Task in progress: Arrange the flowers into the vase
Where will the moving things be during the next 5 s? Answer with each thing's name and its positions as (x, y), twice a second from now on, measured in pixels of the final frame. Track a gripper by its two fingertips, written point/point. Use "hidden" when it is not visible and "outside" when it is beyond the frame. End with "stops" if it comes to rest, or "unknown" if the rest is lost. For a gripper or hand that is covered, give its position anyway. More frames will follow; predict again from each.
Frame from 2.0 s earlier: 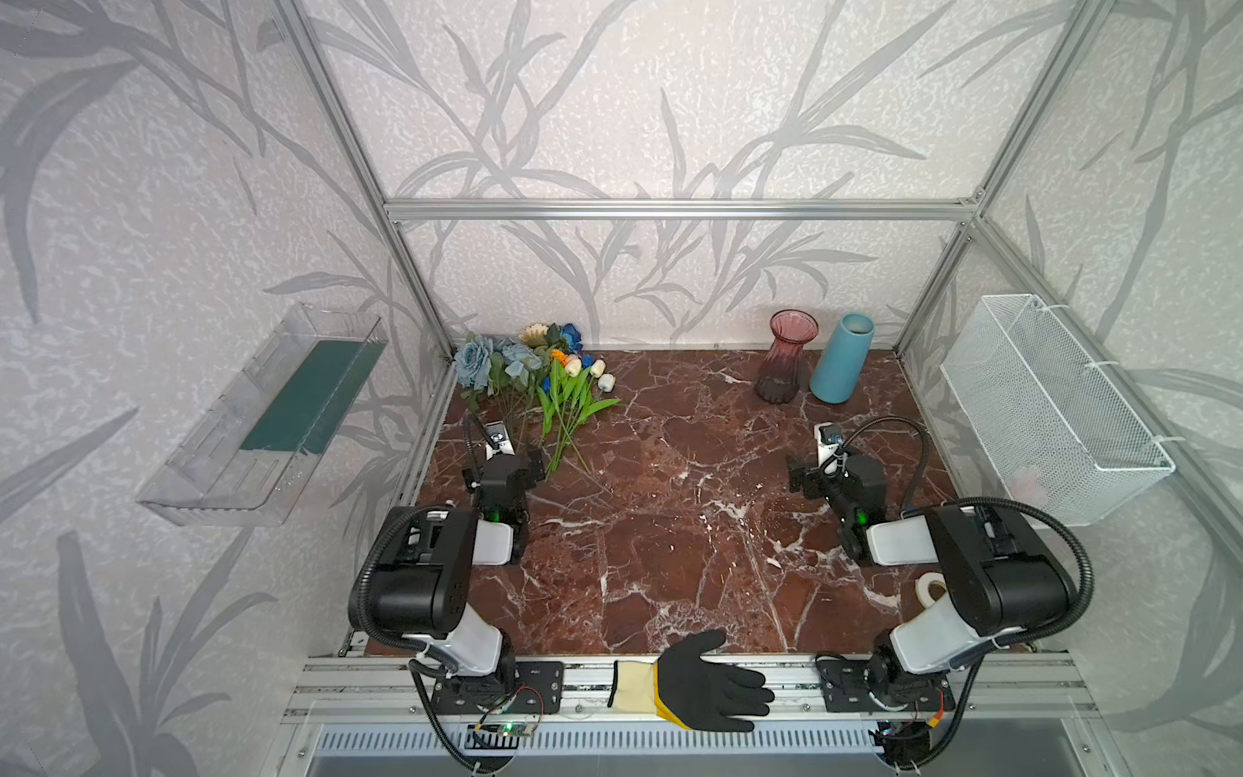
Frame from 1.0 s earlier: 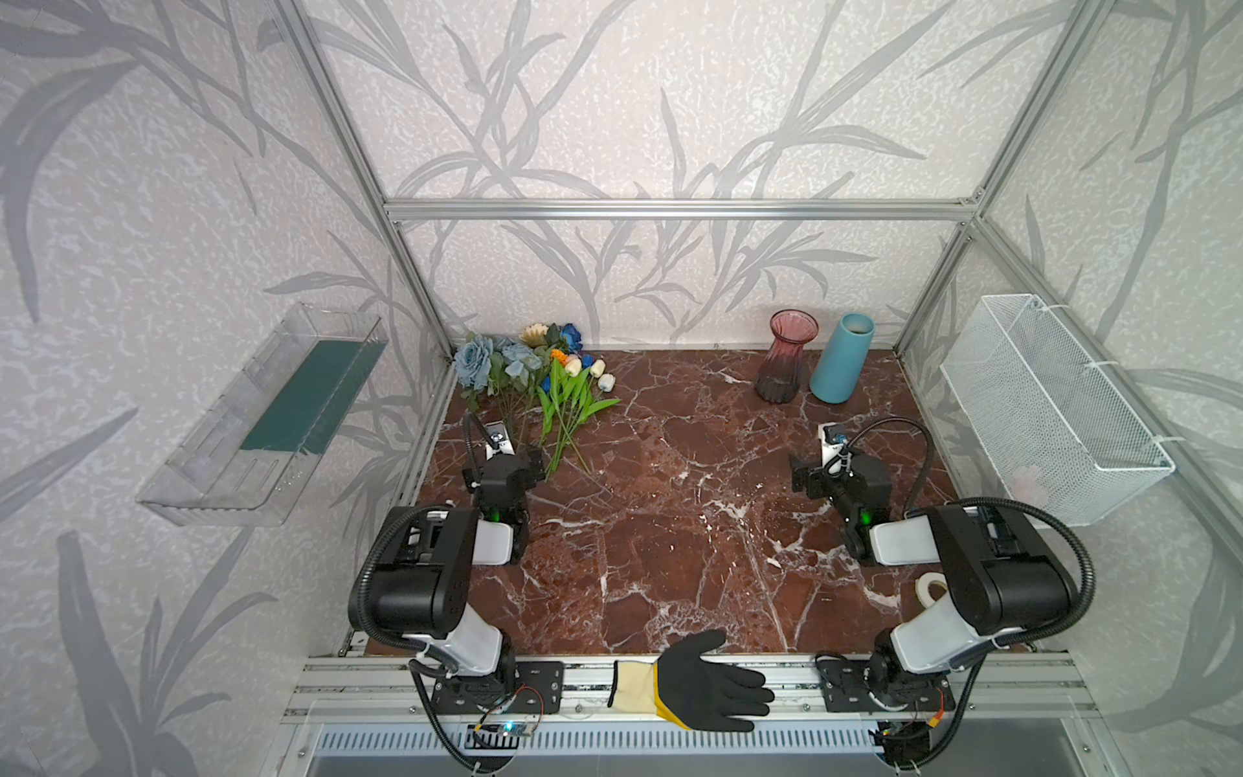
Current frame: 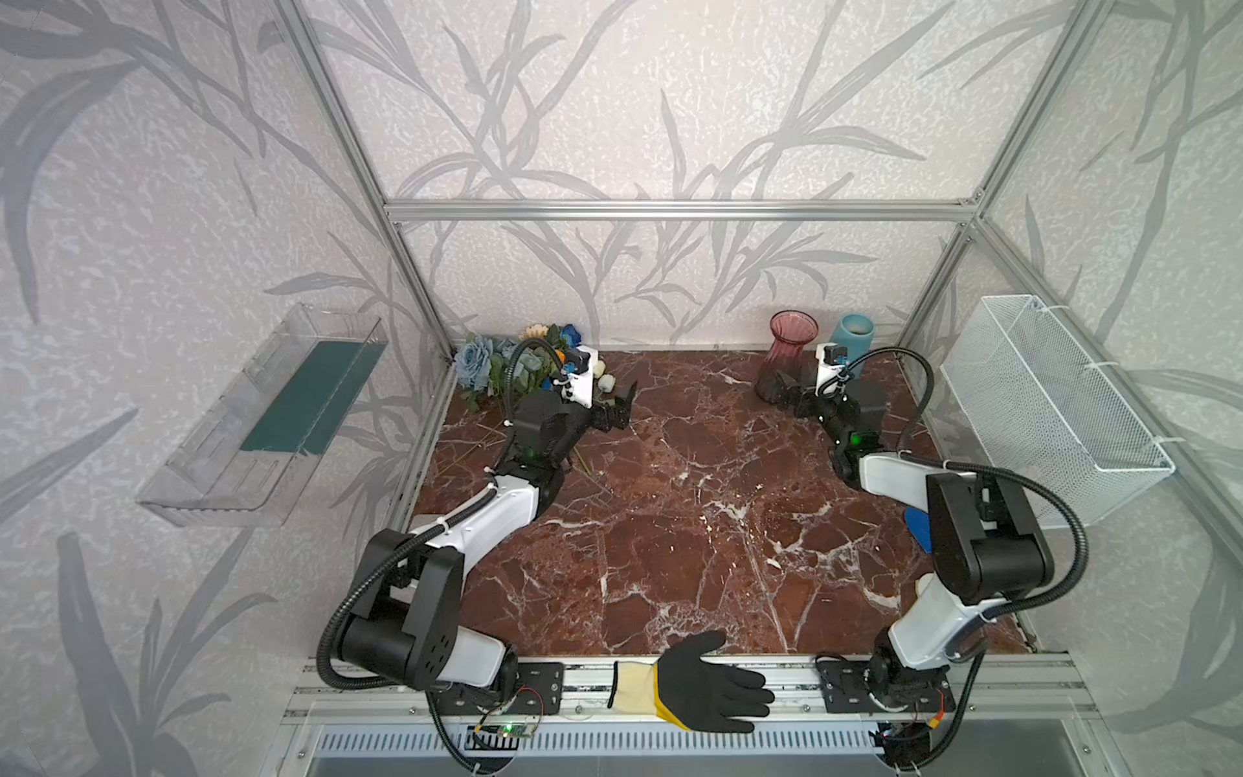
red glass vase: (785, 355) (785, 355) (785, 355) (770, 371) (744, 396) (707, 426) (687, 440) stops
left gripper: (602, 385)/(635, 387) (620, 411)/(650, 412) (622, 418)/(653, 420) (595, 423)/(637, 425) (552, 429)/(611, 432) (514, 434)/(589, 438) (518, 437)/(592, 441) (519, 439)/(592, 443) (515, 428)/(582, 431) (509, 410)/(565, 410) (530, 410)/(573, 410)
right gripper: (781, 377)/(829, 371) (776, 366)/(816, 361) (771, 361)/(807, 358) (756, 375)/(789, 369) (734, 402)/(763, 387) (699, 434)/(724, 411) (679, 446)/(706, 424) (671, 452)/(702, 430) (683, 454)/(718, 424) (707, 460)/(744, 420) (721, 501)/(754, 466)

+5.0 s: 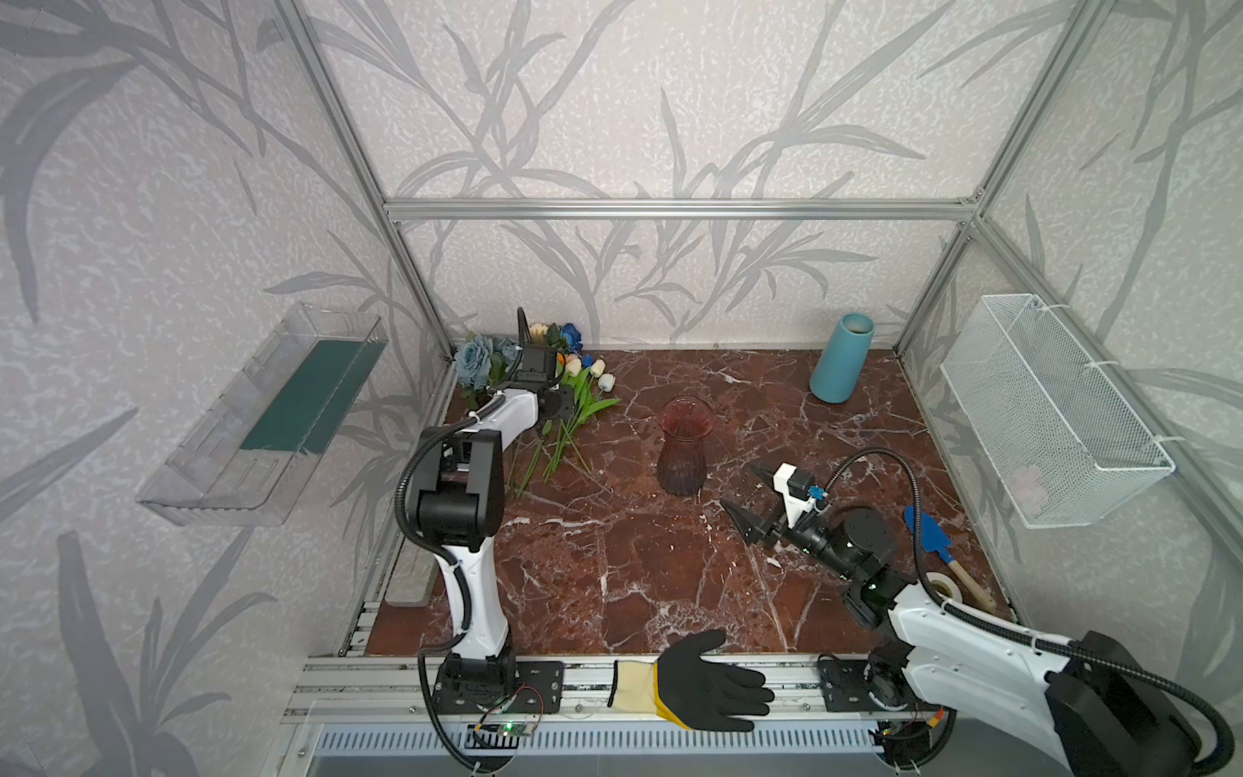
cream white tulip: (571, 406) (571, 406) (573, 398) (575, 385) (591, 365) (660, 317) (697, 352) (705, 388) (710, 403) (713, 414) (713, 420)
left gripper: (530, 410)/(573, 410) (546, 408)/(577, 408) (555, 403)/(575, 403) (561, 396)/(575, 396) (578, 379)/(588, 379) (643, 322)/(653, 321) (678, 357)/(688, 355) (688, 398)/(695, 396) (690, 411)/(698, 412) (682, 413)/(698, 423) (625, 397)/(656, 408)
right gripper: (721, 501)/(754, 466) (724, 513)/(757, 486) (724, 513)/(757, 486) (723, 513)/(757, 487) (723, 513)/(757, 488) (723, 513)/(757, 488) (723, 513)/(757, 488) (723, 524)/(754, 488) stops

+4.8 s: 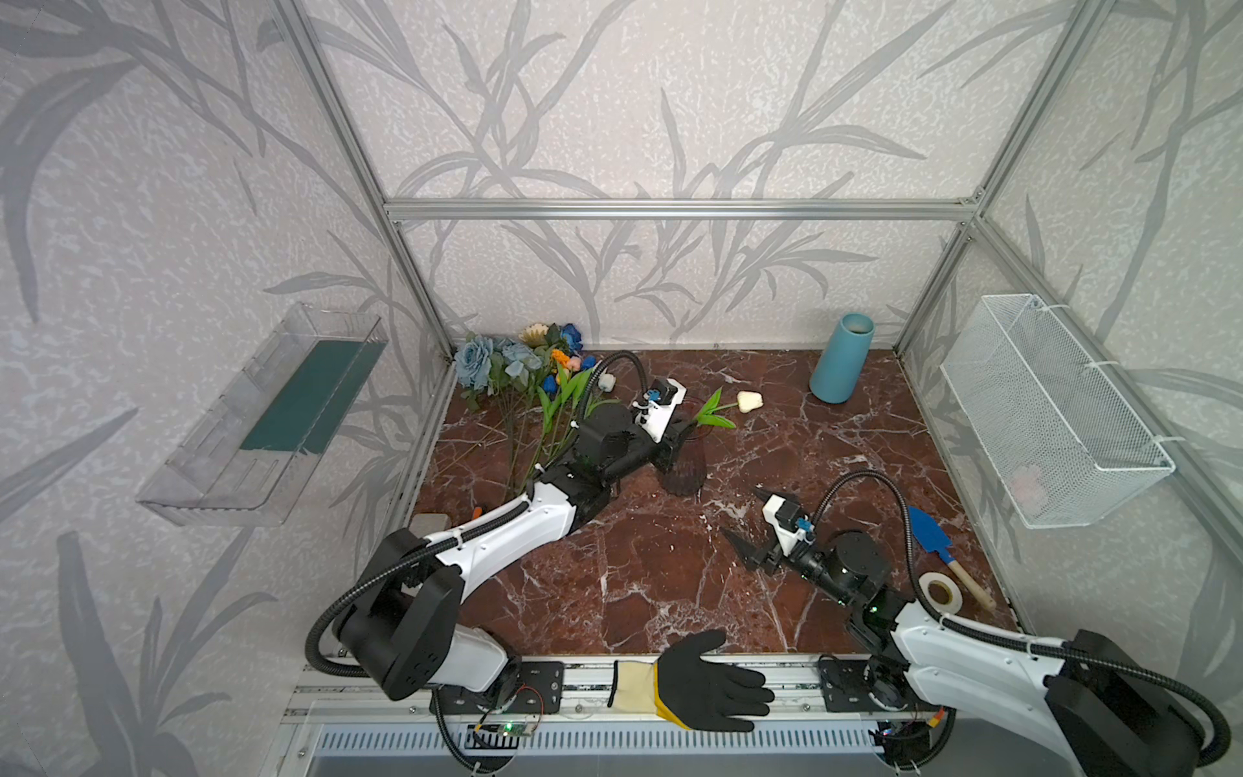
pink tulip: (563, 406) (563, 406) (563, 406) (563, 406) (563, 406) (564, 406) (571, 398) (581, 367) (616, 339) (653, 328) (688, 343)
left gripper: (672, 408)/(695, 425) (555, 381)/(596, 383) (546, 407)/(578, 407) (552, 415)/(576, 415) (555, 416)/(575, 416) (559, 415)/(573, 415) (565, 408)/(575, 408) (573, 394)/(583, 394) (608, 376)/(618, 375) (645, 368)/(654, 367) (677, 378)/(685, 378)

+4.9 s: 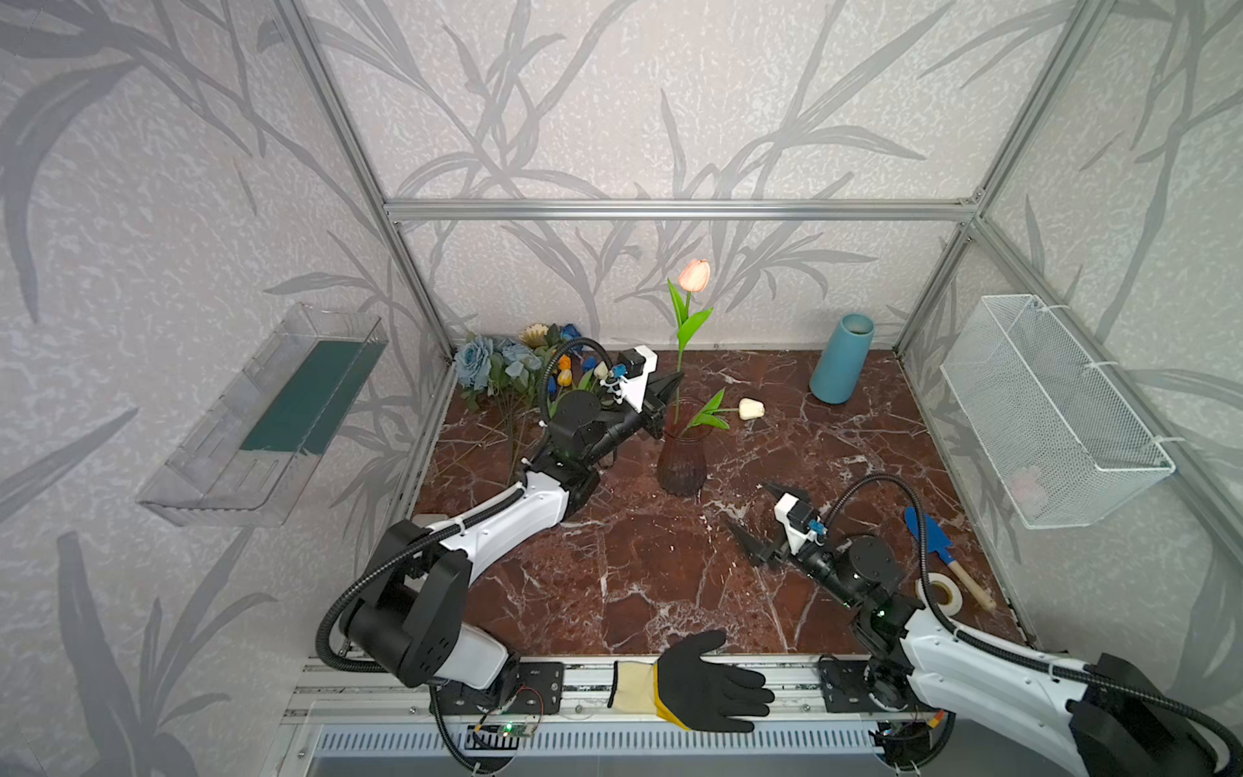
pink tulip: (686, 340) (695, 358) (705, 375) (701, 404) stops
left gripper: (676, 375)/(684, 375) (682, 391)/(690, 392) (688, 407)/(696, 408) (677, 409)/(697, 420) (642, 405)/(668, 414) (567, 403)/(603, 407) (542, 409)/(578, 409) (558, 416)/(588, 414) stops

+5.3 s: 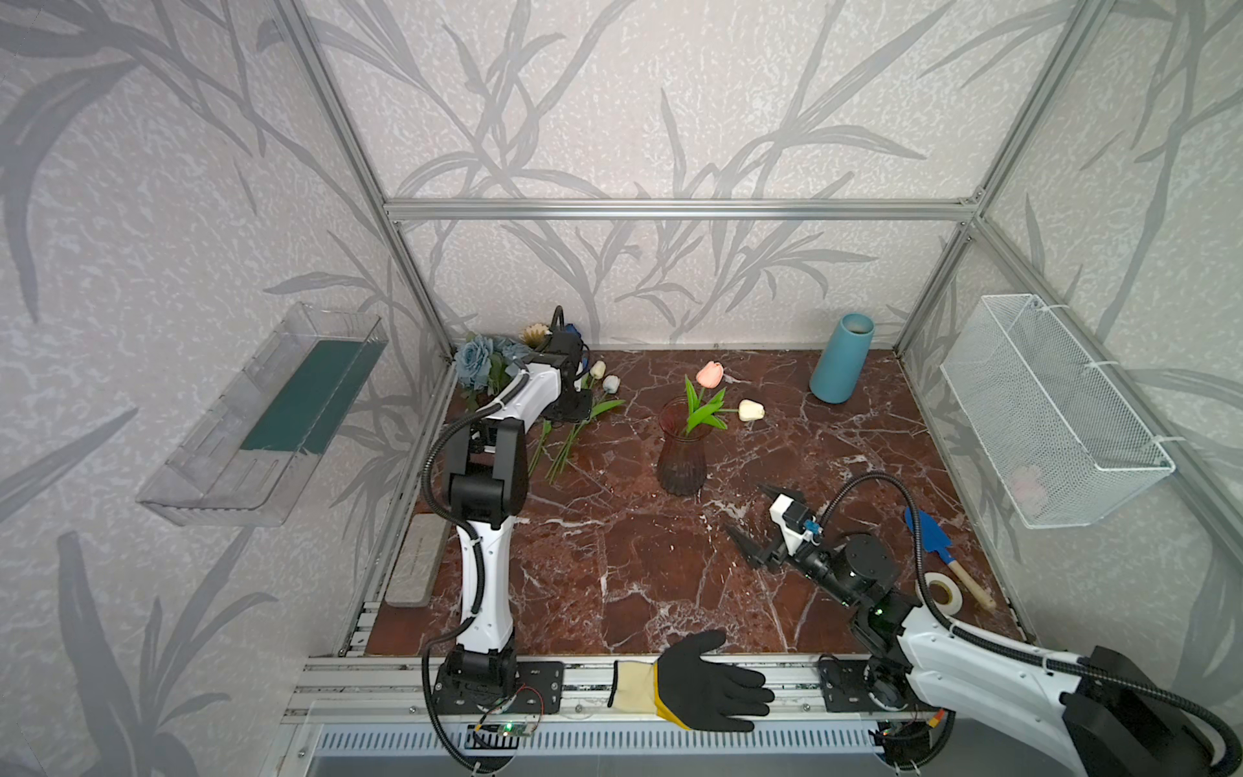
deep blue tulip: (573, 400) (572, 397) (572, 394) (571, 390) (600, 353) (643, 326) (669, 336) (680, 357) (675, 378) (669, 402) (668, 412)
left gripper: (565, 414)/(577, 414) (565, 411)/(576, 411) (564, 407)/(574, 407) (563, 404)/(573, 404) (591, 394)/(600, 394) (643, 363)/(653, 363) (669, 368)/(679, 368) (676, 388)/(684, 389) (664, 401)/(679, 408) (651, 402)/(674, 411) (647, 400)/(672, 410)

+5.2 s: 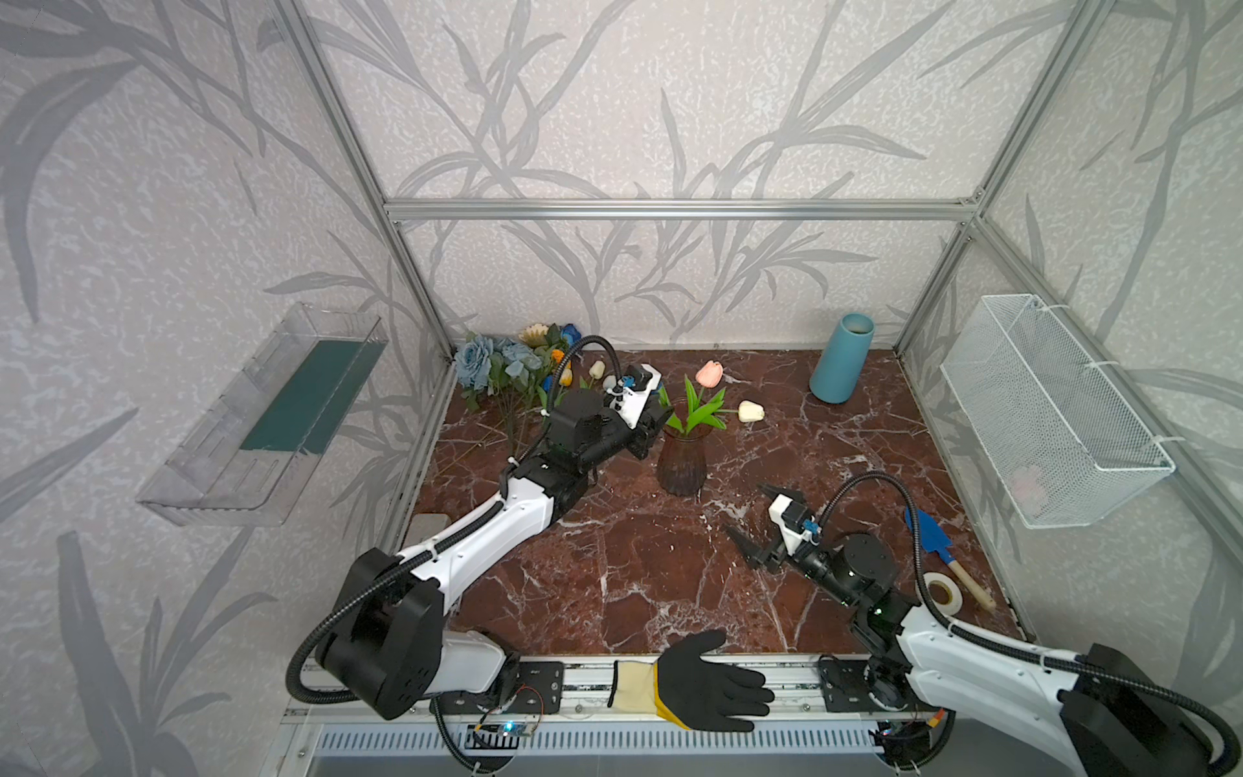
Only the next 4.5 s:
left gripper: (647, 400)/(672, 410) (602, 423)/(635, 429) (546, 414)/(586, 415) (565, 425)/(594, 423) (569, 412)/(596, 411) (575, 402)/(600, 402) (575, 406)/(598, 406) (577, 418)/(600, 418) stops

